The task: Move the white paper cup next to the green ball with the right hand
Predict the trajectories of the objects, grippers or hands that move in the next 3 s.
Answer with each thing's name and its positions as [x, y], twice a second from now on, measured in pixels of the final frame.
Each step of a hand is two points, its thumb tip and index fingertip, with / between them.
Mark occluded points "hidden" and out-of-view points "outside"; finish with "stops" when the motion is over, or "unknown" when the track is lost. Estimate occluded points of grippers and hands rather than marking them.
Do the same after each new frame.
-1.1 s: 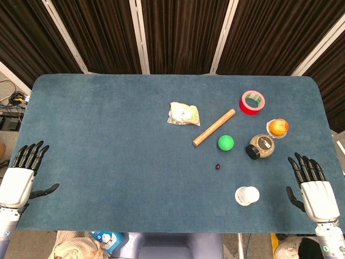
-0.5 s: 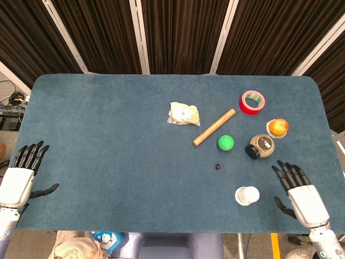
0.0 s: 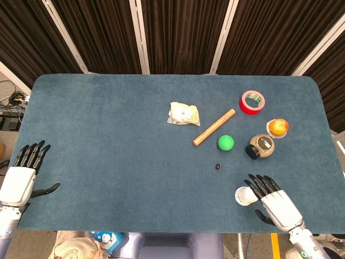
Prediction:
white paper cup: [247, 196] [247, 196] [249, 198] [244, 198] [231, 182] [221, 172] [217, 167]
right hand: [257, 210]/[245, 181] [251, 209]/[239, 180] [255, 207]/[246, 188] [251, 207]/[243, 189] [238, 190]/[230, 172] [227, 179]/[220, 161] [225, 176]/[215, 154]

